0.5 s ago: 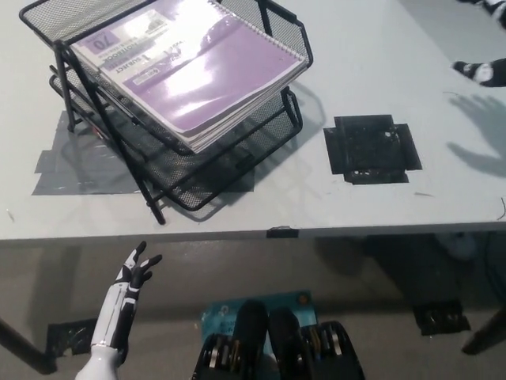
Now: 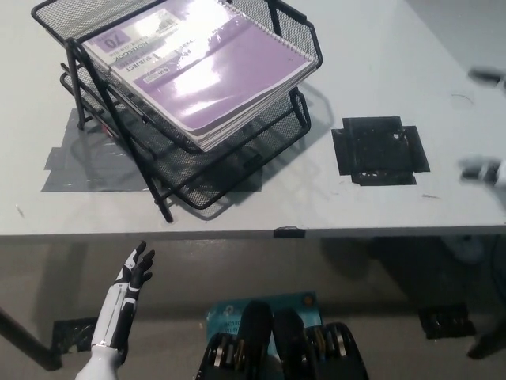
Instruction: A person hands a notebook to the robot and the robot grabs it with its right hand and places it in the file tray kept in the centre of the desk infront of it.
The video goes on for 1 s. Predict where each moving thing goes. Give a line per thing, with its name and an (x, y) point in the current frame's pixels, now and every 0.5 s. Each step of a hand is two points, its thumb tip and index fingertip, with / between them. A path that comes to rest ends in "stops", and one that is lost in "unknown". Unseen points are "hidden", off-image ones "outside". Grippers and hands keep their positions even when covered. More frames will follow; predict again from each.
left robot hand: (153, 252)/(144, 243) (149, 287)/(141, 279) (148, 298)/(138, 290)
right robot hand: (463, 174)/(470, 74) (364, 364)/(376, 264) (383, 340)/(396, 295)

